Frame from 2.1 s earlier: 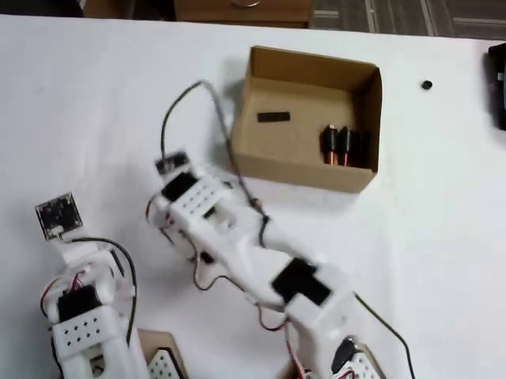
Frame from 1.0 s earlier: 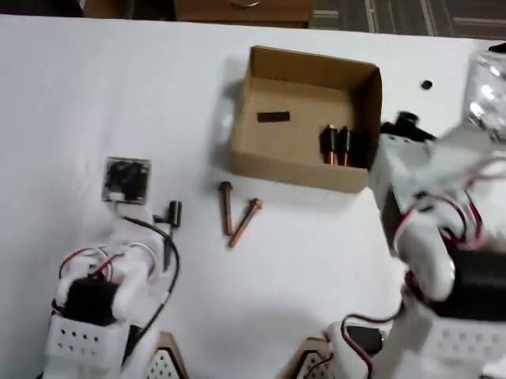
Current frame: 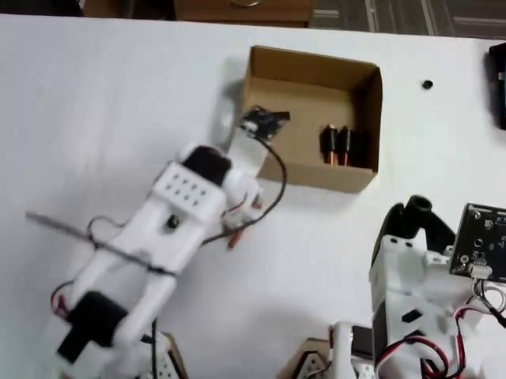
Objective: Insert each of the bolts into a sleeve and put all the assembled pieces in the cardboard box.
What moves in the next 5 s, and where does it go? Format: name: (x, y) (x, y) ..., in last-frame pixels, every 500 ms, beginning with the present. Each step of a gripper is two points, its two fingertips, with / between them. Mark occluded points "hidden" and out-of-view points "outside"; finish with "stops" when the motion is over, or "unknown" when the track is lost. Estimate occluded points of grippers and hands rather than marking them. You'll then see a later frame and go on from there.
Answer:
black sleeve: (416, 214) (413, 214) (411, 213) (408, 213) (408, 213) (378, 219) (315, 234) (257, 252) (234, 242) stops
copper-coloured bolt: (246, 221) (246, 221) (246, 221) (246, 221) (253, 178) (233, 163) (204, 181) (195, 189) (203, 190) (214, 196) (217, 205)
left gripper: (221, 199)/(244, 210) (228, 203)/(248, 213) (234, 207)/(252, 216) (240, 212)/(256, 220) (249, 169)/(262, 175) (224, 147)/(243, 155) (189, 163)/(211, 166) (180, 175)/(199, 176) (188, 176)/(206, 175) (199, 183)/(217, 183) (204, 192)/(221, 193)
right gripper: (398, 207)/(427, 212) (395, 207)/(425, 212) (393, 207)/(422, 212) (391, 208)/(420, 212) (391, 208)/(420, 212) (362, 216)/(390, 217) (302, 235)/(326, 230) (246, 254)/(267, 243) (223, 246)/(243, 232) stops

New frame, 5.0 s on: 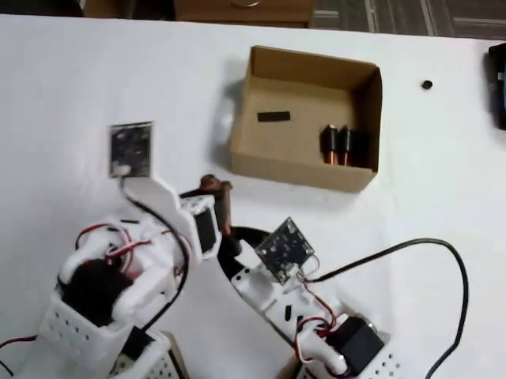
black sleeve: (231, 242) (239, 234) (234, 219) (232, 216) (245, 207) (299, 162) (315, 101) hidden hidden (308, 145) (305, 144)
copper-coloured bolt: (217, 205) (220, 212) (229, 212) (229, 211) (246, 206) (299, 164) (315, 106) (319, 103) (315, 132) (310, 147) (307, 149)
left gripper: (204, 192)/(221, 193) (207, 197)/(225, 198) (215, 198)/(233, 201) (213, 195)/(231, 197) (207, 188)/(269, 204) (159, 148)/(224, 151) (140, 174)/(170, 175) (140, 205)/(155, 206) (142, 213)/(158, 215) (142, 213)/(158, 215) (133, 214)/(149, 215)
right gripper: (221, 245)/(240, 231) (228, 239)/(246, 223) (224, 223)/(242, 208) (221, 219)/(240, 203) (234, 201)/(257, 186) (285, 154)/(311, 145) (298, 94)/(325, 91) (307, 95)/(328, 95) (306, 128)/(324, 128) (303, 140)/(323, 139) (314, 119)/(335, 118)

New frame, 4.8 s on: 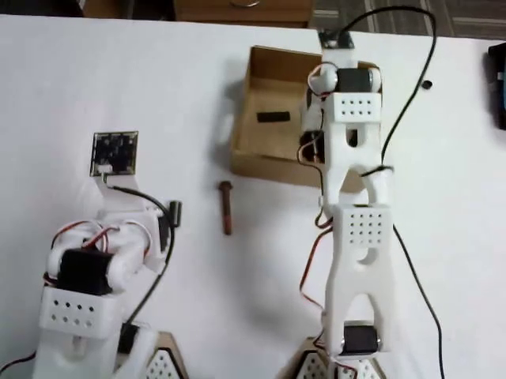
black sleeve: (308, 144) (301, 145) (296, 146) (291, 147) stops
copper-coloured bolt: (309, 149) (303, 149) (298, 150) (292, 151) stops
left gripper: (142, 213)/(158, 215) (121, 215)/(137, 215) (116, 215)/(132, 215) (111, 215)/(126, 215) (100, 215)/(115, 214) (55, 231)/(69, 226) (25, 242)/(39, 234) (20, 243)/(34, 235) stops
right gripper: (306, 137)/(327, 135) (319, 114)/(341, 112) (301, 171)/(325, 163) (282, 228)/(309, 214) (263, 225)/(290, 210) (195, 212)/(221, 203) (155, 209)/(181, 204) (157, 217)/(183, 214) (162, 218)/(187, 216) (177, 216)/(200, 213) (171, 214)/(192, 212)

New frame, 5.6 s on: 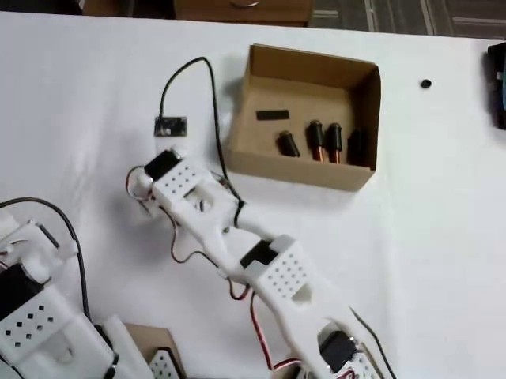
black sleeve: hidden hidden hidden hidden (318, 66) (428, 95) (427, 99) stops
left gripper: (20, 243)/(34, 235) (30, 238)/(44, 230) (54, 228)/(69, 222) (89, 218)/(105, 215) (140, 208)/(157, 208) (180, 203)/(199, 207) (192, 198)/(214, 202) (205, 194)/(230, 197) (211, 193)/(235, 195) (214, 194)/(233, 196) (223, 194)/(234, 194)
right gripper: (164, 212)/(184, 211) (171, 211)/(188, 211) (184, 183)/(201, 183) (220, 105)/(240, 107) (298, 67)/(331, 72) (400, 91)/(440, 103) (400, 95)/(439, 107) stops

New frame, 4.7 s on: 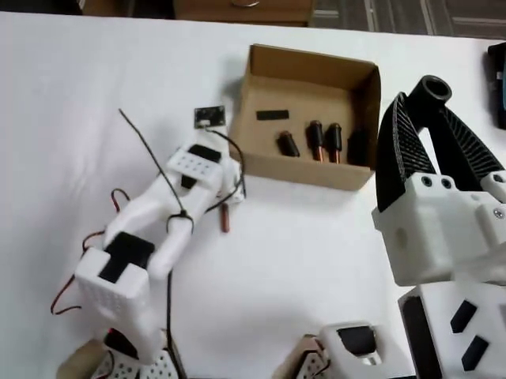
black sleeve: (427, 100) (427, 100) (427, 100) (413, 109) (345, 152) (272, 206) (232, 210) (220, 205) (219, 202) (223, 195) (224, 193)
copper-coloured bolt: (224, 205) (225, 191) (217, 159) (211, 124) (195, 122) (194, 123) (197, 127) (205, 130) (215, 133) (216, 133) (219, 141)
left gripper: (215, 195)/(232, 196) (219, 181)/(231, 181) (210, 148)/(222, 148) (203, 108)/(219, 109) (184, 106)/(204, 108) (182, 108)/(201, 110) (184, 114)/(202, 112) (192, 116)/(210, 114) (202, 116)/(221, 117) (203, 115)/(221, 117) (206, 123)/(225, 124)
right gripper: (401, 96)/(440, 108) (401, 96)/(440, 108) (401, 96)/(440, 108) (388, 104)/(426, 114) (323, 148)/(357, 148) (260, 209)/(285, 202) (220, 212)/(244, 204) (207, 207)/(231, 197) (206, 204)/(230, 192) (210, 199)/(234, 188) (211, 197)/(236, 186)

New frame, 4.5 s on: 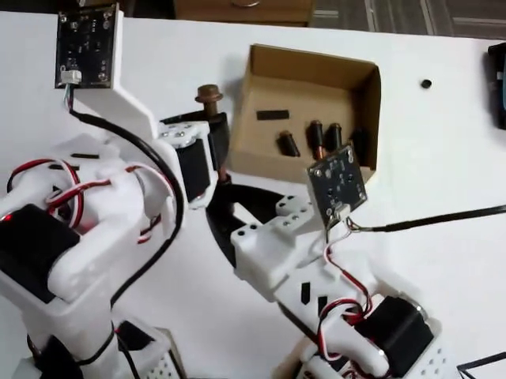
black sleeve: (223, 195) (224, 193) (226, 187) (227, 182) (227, 183) (226, 183) (300, 132) (329, 75) hidden hidden hidden
copper-coloured bolt: (216, 133) (219, 141) (223, 150) (227, 160) (226, 168) (225, 176) (300, 137) (329, 84) (333, 94) (338, 127) (338, 144)
left gripper: (203, 115)/(221, 117) (206, 123)/(225, 124) (212, 132)/(231, 133) (215, 132)/(246, 137) (208, 117)/(269, 129) (202, 102)/(293, 121) (125, 83)/(173, 87) (104, 130)/(130, 132) (107, 172)/(130, 172) (109, 186)/(130, 186) (109, 186)/(130, 186)
right gripper: (210, 199)/(234, 188) (211, 197)/(236, 186) (214, 190)/(238, 178) (215, 182)/(241, 169) (214, 183)/(240, 169) (213, 183)/(240, 169) (285, 125)/(314, 126) (313, 75)/(343, 78) (323, 89)/(344, 90) (330, 122)/(349, 122) (328, 140)/(351, 140)

